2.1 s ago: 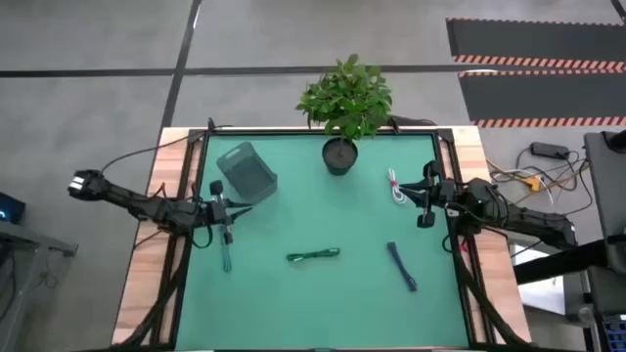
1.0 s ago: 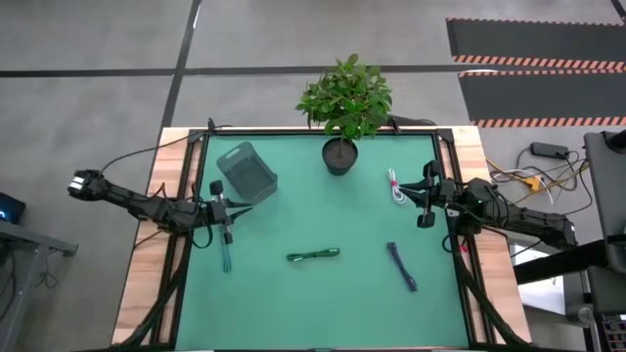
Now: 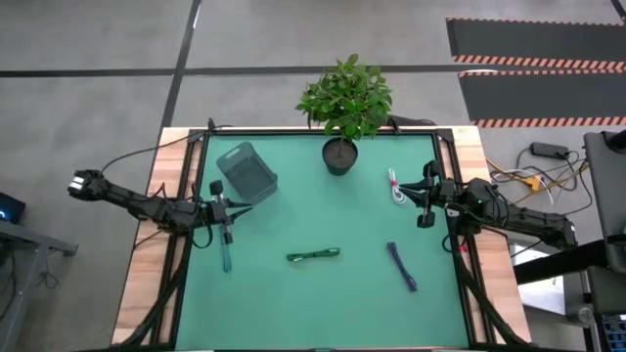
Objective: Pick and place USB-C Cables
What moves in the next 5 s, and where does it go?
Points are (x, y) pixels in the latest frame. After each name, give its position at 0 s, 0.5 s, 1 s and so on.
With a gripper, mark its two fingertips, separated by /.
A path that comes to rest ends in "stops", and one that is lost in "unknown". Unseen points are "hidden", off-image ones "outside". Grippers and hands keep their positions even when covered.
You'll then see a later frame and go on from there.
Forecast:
robot's left gripper: (252, 207)/(252, 209) (252, 207)/(252, 209) (250, 200)/(250, 201) (246, 189)/(247, 191) (237, 179)/(237, 181) (236, 179)/(237, 180) (236, 178)/(237, 180) (235, 178)/(236, 179) (223, 168)/(223, 169) (214, 163)/(215, 164) (214, 163)/(215, 164)
robot's right gripper: (396, 190)/(396, 189) (396, 190)/(396, 189) (396, 190)/(396, 189) (398, 184)/(398, 183) (399, 175)/(399, 174) (386, 170)/(386, 169) (369, 178)/(369, 177) (344, 196)/(344, 195) (322, 208)/(322, 207) (307, 222)/(307, 220) (308, 242)/(308, 241)

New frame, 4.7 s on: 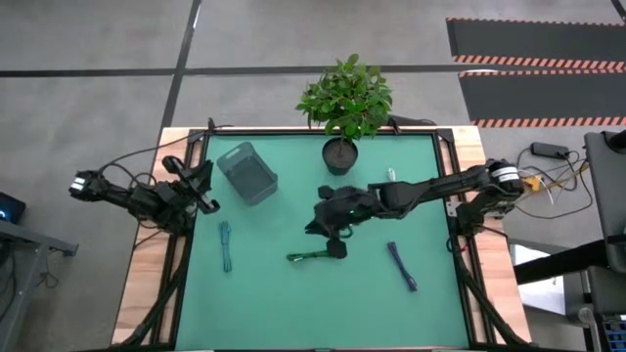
robot's left gripper: (214, 163)/(215, 164) (214, 163)/(215, 164) (212, 162)/(213, 163) (212, 162)/(213, 163) (209, 159)/(210, 160) stops
robot's right gripper: (304, 232)/(304, 230) (317, 244)/(317, 243) (319, 250)/(319, 248) (311, 249)/(311, 243) (298, 254)/(298, 242) (282, 253)/(282, 242) (274, 252)/(274, 240) (276, 259)/(274, 247) (299, 261)/(298, 249) (298, 265)/(298, 255) (294, 262)/(294, 258)

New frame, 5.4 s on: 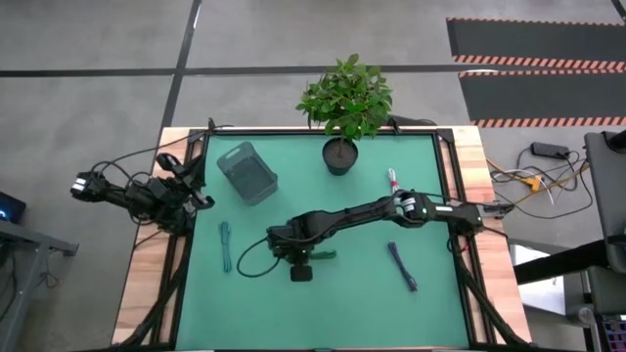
dark green bundled cable: (310, 256) (290, 236) (269, 208) (249, 181) (255, 169) stops
robot's right gripper: (290, 260)/(290, 260) (269, 239)/(269, 238) (238, 204)/(238, 203) (236, 172)/(236, 171) (244, 156)/(245, 155) (244, 154)/(244, 154) (236, 156)/(236, 155) (241, 148)/(241, 147) (243, 154)/(243, 153) stops

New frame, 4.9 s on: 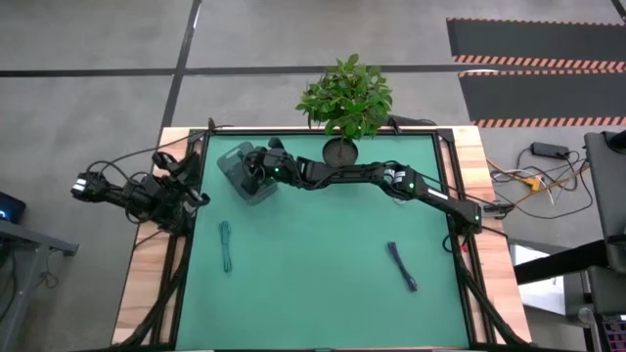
robot's left gripper: (199, 153)/(200, 155) (199, 153)/(200, 155) (199, 153)/(200, 155) (199, 153)/(200, 155) (199, 153)/(200, 155) (199, 154)/(200, 155) (199, 154)/(200, 155) (203, 155)/(204, 156) (211, 158)/(212, 159) (228, 167)/(228, 169) (246, 181)/(247, 182)
robot's right gripper: (244, 156)/(244, 156) (244, 157)/(244, 156) (244, 157)/(244, 156) (244, 157)/(245, 155) (243, 157)/(245, 154) (243, 157)/(245, 154) (244, 159)/(245, 156) (258, 189)/(259, 187) (276, 209)/(276, 207) (307, 206)/(307, 204) (348, 192)/(348, 190)

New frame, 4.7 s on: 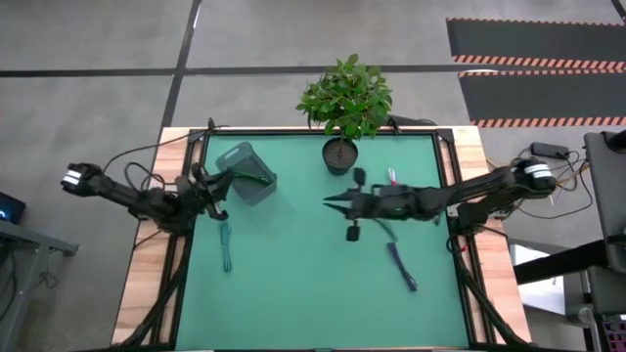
robot's left gripper: (237, 174)/(237, 175) (252, 184)/(252, 185) (263, 192)/(263, 193) (277, 191)/(277, 192) (261, 234)/(262, 235) (241, 255)/(243, 255) (220, 248)/(232, 249) (220, 244)/(232, 245) stops
robot's right gripper: (323, 201)/(324, 199) (361, 189)/(362, 187) (382, 188)/(382, 185) (400, 182)/(401, 180) stops

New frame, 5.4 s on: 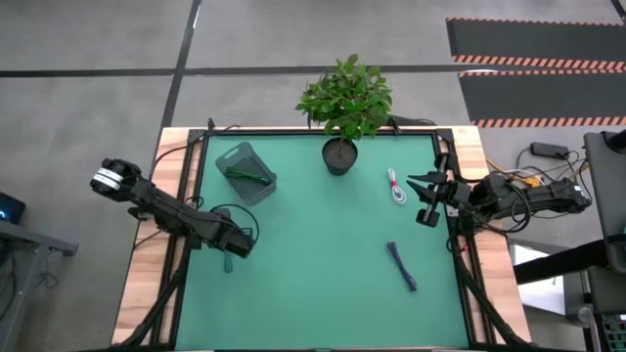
teal bundled cable: (227, 247) (230, 249) (246, 245) (257, 215) (255, 189) (250, 175) (248, 169) (247, 167) (247, 168) stops
robot's left gripper: (227, 244)/(231, 244) (232, 244)/(233, 244) (252, 235)/(252, 235) (263, 202)/(264, 202) (258, 174)/(259, 174) (250, 159)/(251, 159) (247, 155)/(248, 155) (248, 157)/(249, 157) (249, 160)/(250, 160) (248, 162)/(250, 162) (247, 165)/(248, 165)

